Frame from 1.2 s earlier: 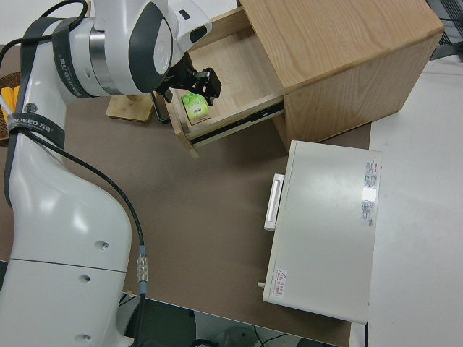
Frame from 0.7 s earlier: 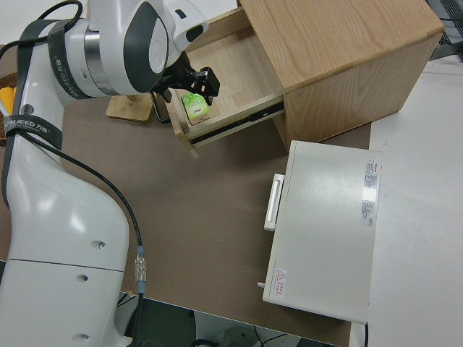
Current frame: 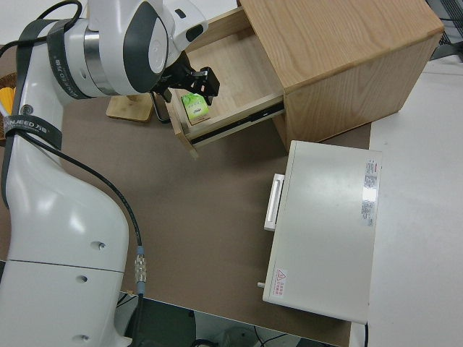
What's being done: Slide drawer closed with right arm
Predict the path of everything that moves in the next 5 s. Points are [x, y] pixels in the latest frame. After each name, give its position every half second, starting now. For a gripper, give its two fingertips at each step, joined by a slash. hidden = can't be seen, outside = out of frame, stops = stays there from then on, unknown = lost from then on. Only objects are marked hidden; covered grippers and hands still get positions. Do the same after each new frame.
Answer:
wooden drawer with black handle: [216, 80] [216, 80] [216, 80] [216, 80] [216, 80] [216, 80] [216, 80] [216, 80] [217, 79] [224, 76] [232, 73]
small green box: [195, 107] [195, 107] [195, 107] [195, 107] [195, 107] [195, 107] [195, 107] [195, 107] [197, 106] [203, 104] [211, 100]
black robot gripper: [169, 101]/[210, 105] [176, 104]/[202, 106] [182, 106]/[194, 108] [163, 111]/[168, 111] [126, 117]/[130, 116] [110, 124]/[115, 122] [118, 131]/[126, 130] [126, 133]/[136, 131] [136, 127]/[145, 125] [148, 117]/[157, 115] [161, 108]/[170, 106]

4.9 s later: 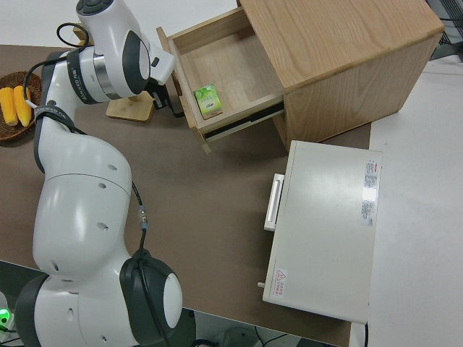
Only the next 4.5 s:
wooden drawer with black handle: [229, 74] [246, 67] [262, 60] [278, 54] [292, 48] [305, 43] stops
small green box: [208, 101] [225, 94] [241, 87] [257, 81] hidden hidden hidden hidden hidden hidden
black robot gripper: [158, 108]/[167, 106] [177, 104]/[186, 102] [196, 100]/[204, 97] [214, 96]/[222, 93] [230, 94]/[238, 91] [246, 92]/[254, 89] [241, 91]/[250, 89] [234, 92]/[242, 90] [209, 101]/[219, 100] [185, 110]/[196, 111]

